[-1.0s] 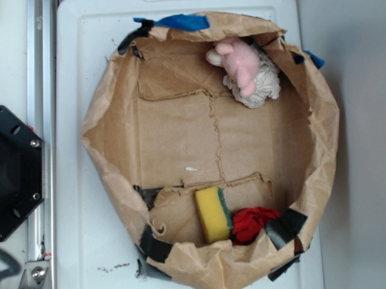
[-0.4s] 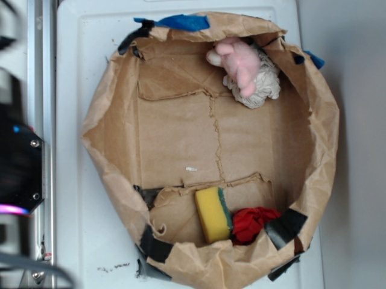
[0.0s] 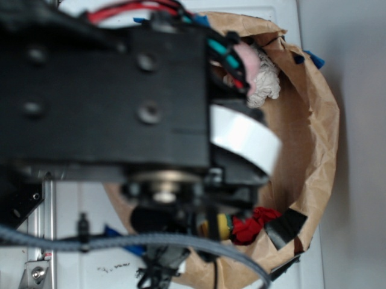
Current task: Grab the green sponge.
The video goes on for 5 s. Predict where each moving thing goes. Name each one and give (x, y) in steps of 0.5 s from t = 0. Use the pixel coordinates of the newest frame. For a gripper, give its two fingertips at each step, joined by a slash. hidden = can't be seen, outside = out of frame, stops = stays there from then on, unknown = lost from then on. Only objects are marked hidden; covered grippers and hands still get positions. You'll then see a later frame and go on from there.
yellow and green sponge: (213, 215) (213, 215) (213, 215) (213, 215) (213, 215) (213, 215) (213, 215) (213, 215) (216, 215) (220, 206) (216, 166)
robot's right gripper: (180, 177)/(166, 261) (184, 168)/(139, 233) (184, 168)/(139, 233) (234, 160)/(190, 221) (245, 152)/(204, 202) (235, 162)/(196, 204) (233, 183)/(190, 222) (232, 195)/(189, 230) (229, 207)/(193, 234) (225, 209)/(202, 227) (213, 153)/(197, 177)

